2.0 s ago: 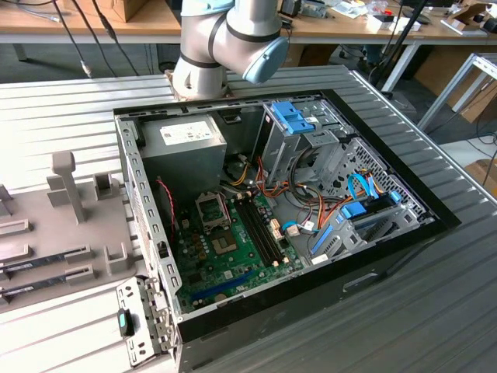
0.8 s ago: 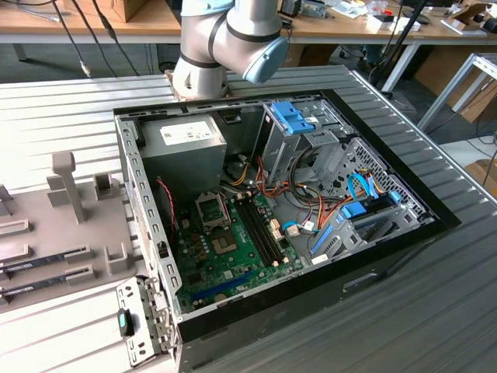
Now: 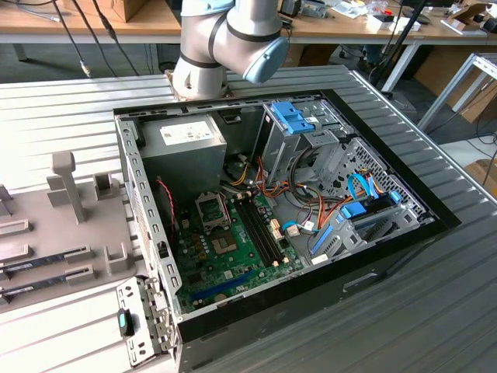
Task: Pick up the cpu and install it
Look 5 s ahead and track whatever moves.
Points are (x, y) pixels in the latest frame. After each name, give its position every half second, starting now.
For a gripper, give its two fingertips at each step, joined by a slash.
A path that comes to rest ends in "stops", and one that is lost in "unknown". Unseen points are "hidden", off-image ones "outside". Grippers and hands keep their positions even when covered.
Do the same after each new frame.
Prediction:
gripper: outside outside outside outside outside outside outside outside outside (2, 125)/outside (6, 125)/outside

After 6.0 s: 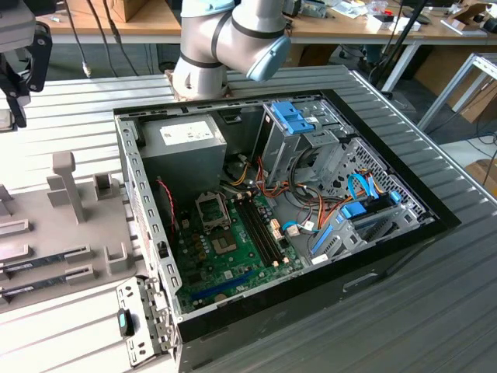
square silver CPU chip: (1, 120) (6, 120) (12, 120) (20, 119) (28, 119) (36, 118) (45, 118) (56, 117) (66, 116) (75, 115) (82, 115)
gripper: (18, 124)/outside (27, 124)/outside (36, 123)/outside (45, 123)/(2, 127) (53, 122)/(12, 126) (60, 121)/(19, 125) (69, 121)/(29, 124) (77, 120)/(38, 124) (87, 119)/(48, 123) (94, 118)/(57, 122) (101, 118)/(64, 121)

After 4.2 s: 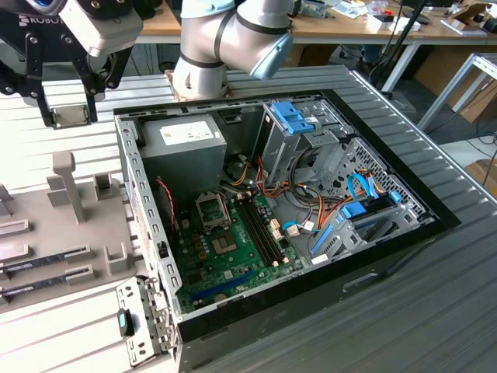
square silver CPU chip: (71, 116) (78, 115) (86, 115) (94, 114) (104, 113) (112, 112) (119, 112) (125, 113) (131, 113) (137, 114) (143, 115)
gripper: (90, 119)/(52, 122) (98, 118)/(60, 122) (105, 118)/(68, 121) (113, 117)/(77, 120) (121, 116)/(85, 119) (128, 115)/(94, 119) (136, 115)/(102, 118) (142, 115)/(108, 118) (149, 116)/(116, 119) (155, 117)/(122, 121) (159, 118)/(127, 122)

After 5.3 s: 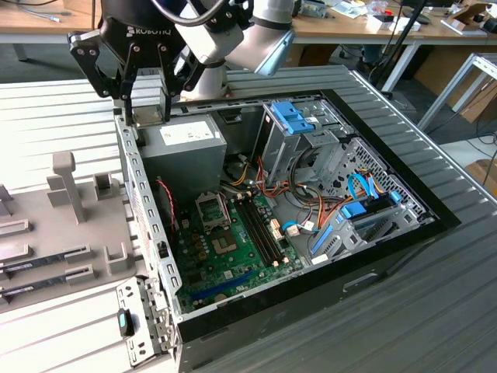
square silver CPU chip: (147, 116) (151, 116) (156, 116) (160, 117) (166, 117) (173, 118) (178, 118) (182, 119) (187, 119) (192, 119) (196, 119)
gripper: (164, 119)/(132, 122) (167, 119)/(136, 123) (171, 120)/(140, 123) (176, 120)/(145, 123) (182, 120)/(152, 124) (188, 121)/(158, 124) (192, 121)/(163, 124) (197, 121)/(168, 124) (202, 121)/(173, 125) (206, 121)/(178, 125) (210, 121)/(182, 124)

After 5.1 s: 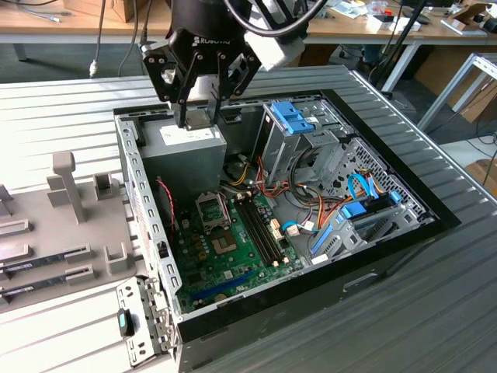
square silver CPU chip: (197, 119) (205, 119) (210, 119) (214, 121) (218, 123) (219, 125) (221, 126) (222, 128) (224, 129) (226, 131) (228, 133)
gripper: (211, 121)/(183, 124) (217, 121)/(189, 124) (222, 121)/(195, 124) (227, 123)/(200, 126) (230, 125)/(203, 129) (232, 127)/(205, 130) (233, 129)/(207, 132) (235, 130)/(208, 134) (236, 131)/(210, 135) (238, 133)/(212, 137) (240, 135)/(214, 139)

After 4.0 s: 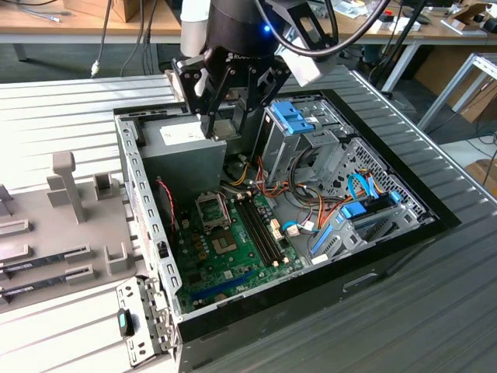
square silver CPU chip: (224, 129) (226, 131) (228, 133) (230, 135) (233, 137) (234, 139) (234, 142) (235, 145) (235, 148) (235, 150) (235, 152)
gripper: (236, 131)/(210, 135) (238, 133)/(212, 137) (240, 135)/(214, 139) (242, 137)/(215, 140) (244, 138)/(218, 142) (245, 141)/(219, 145) (246, 144)/(220, 148) (246, 147)/(220, 151) (246, 149)/(220, 153) stops

